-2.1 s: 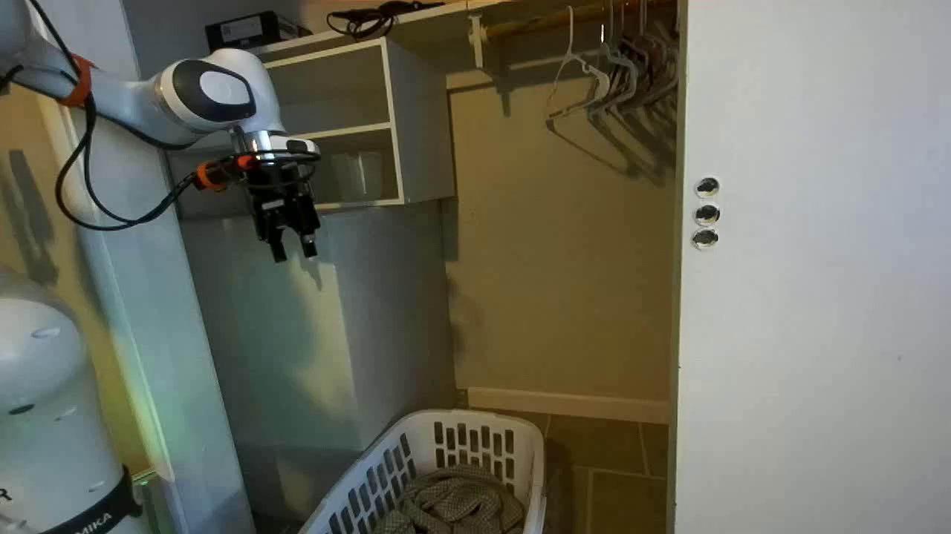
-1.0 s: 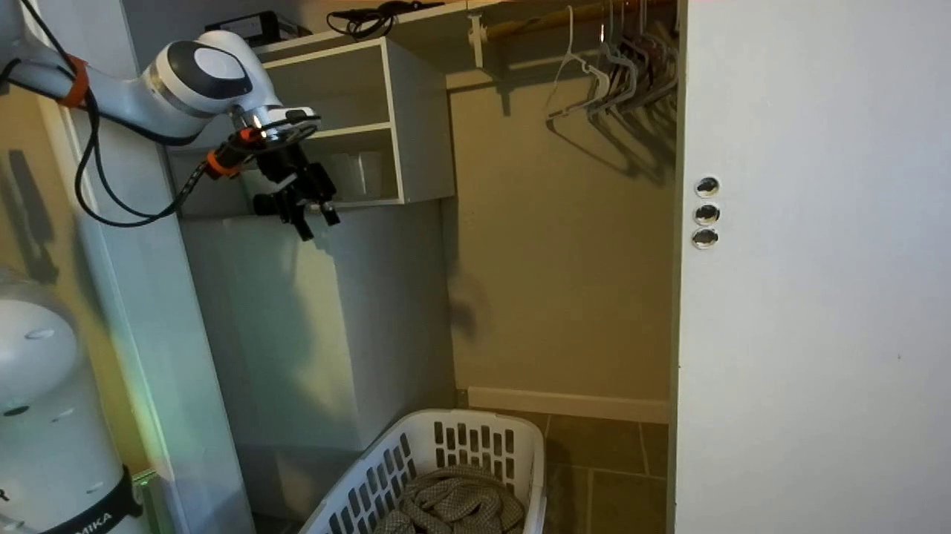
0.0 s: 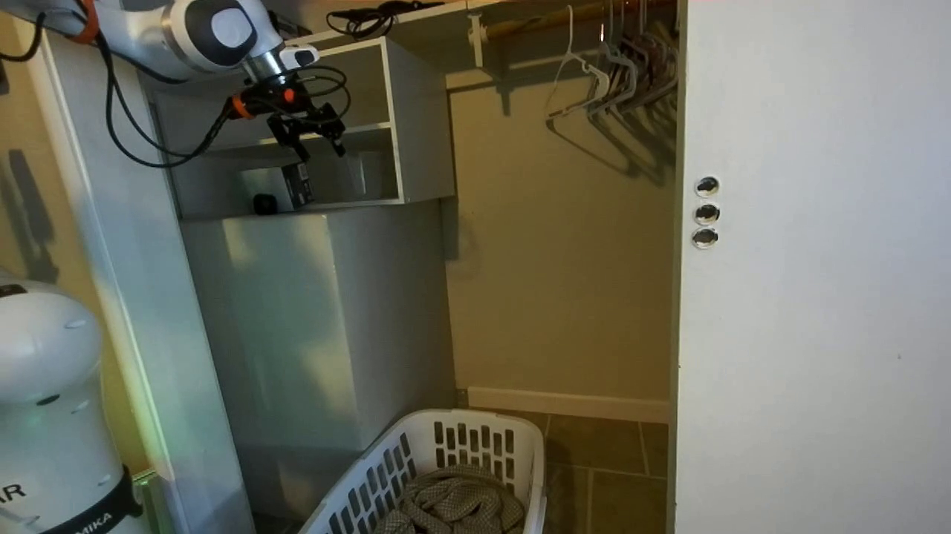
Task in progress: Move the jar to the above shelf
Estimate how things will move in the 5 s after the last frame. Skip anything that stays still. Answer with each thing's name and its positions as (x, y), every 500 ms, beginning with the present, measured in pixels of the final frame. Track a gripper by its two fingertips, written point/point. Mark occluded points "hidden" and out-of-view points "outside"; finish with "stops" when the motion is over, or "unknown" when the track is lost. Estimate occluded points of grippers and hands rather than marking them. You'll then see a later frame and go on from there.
gripper: (342, 154)/(310, 159) (340, 154)/(305, 154) (343, 154)/(309, 155) (362, 157)/(329, 160) (366, 156)/(341, 158) (361, 158)/(348, 159) (361, 160)/(350, 160) (366, 155)/(342, 157) (368, 157)/(340, 159) (361, 164)/(350, 165) (358, 161)/(357, 161)

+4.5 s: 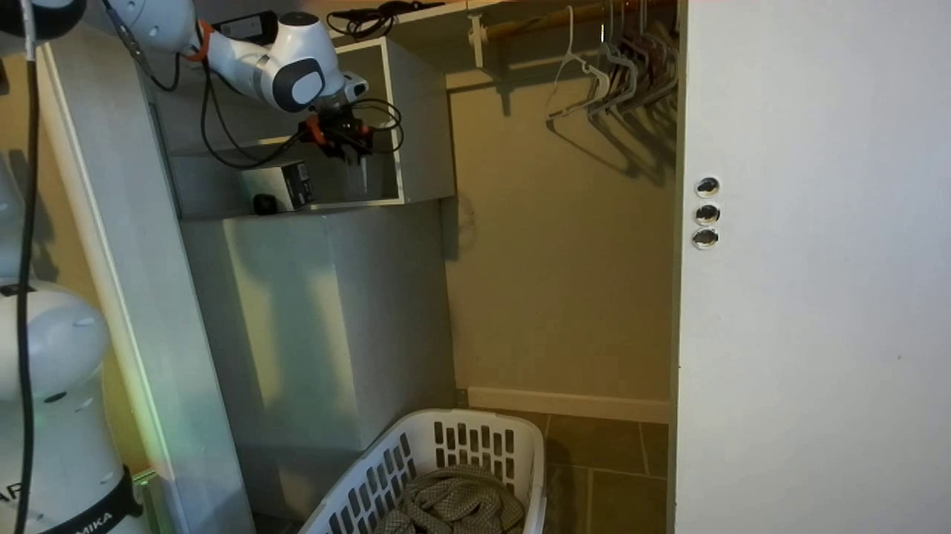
clear plastic jar: (357, 175) (352, 173) (348, 172) (344, 170) (339, 169) (332, 158) (325, 144) (318, 130) (317, 110) (324, 99) (334, 92)
gripper: (360, 164)/(350, 165) (358, 160)/(358, 160) (355, 152)/(355, 152) (345, 151)/(345, 151) (337, 149)/(337, 149) (329, 132)/(329, 132) (321, 116)/(321, 116) (314, 99)/(314, 99) (312, 72)/(312, 72) (318, 55)/(318, 55) (328, 55)/(328, 55)

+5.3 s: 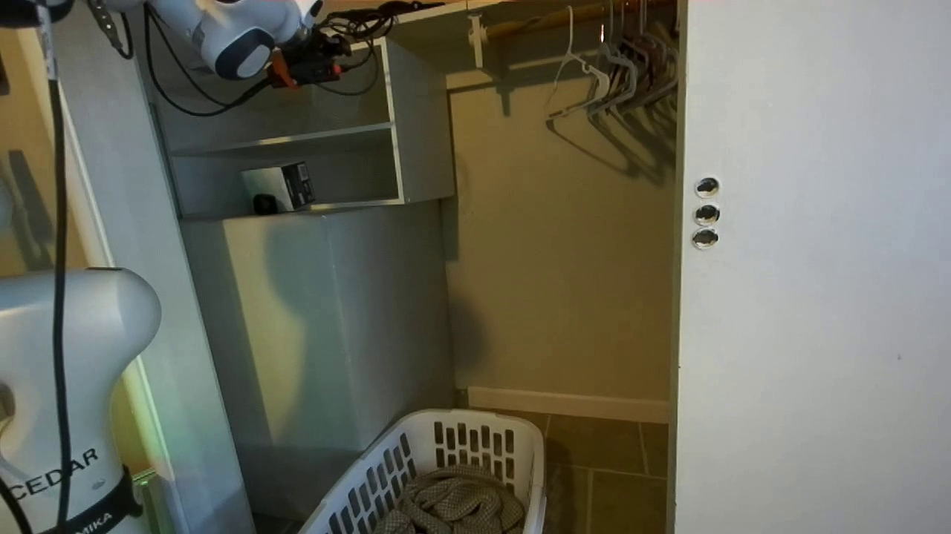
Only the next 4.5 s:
clear plastic jar: (339, 89) (344, 92) (350, 94) (355, 96) stops
gripper: (331, 58)/(331, 58) (339, 64)/(339, 64) (346, 72)/(346, 72) (349, 82)/(349, 82) (353, 89)/(351, 90) (364, 97)/(346, 100) (377, 101)/(346, 108) (371, 98)/(338, 107) (345, 86)/(308, 93) (330, 78)/(291, 84)

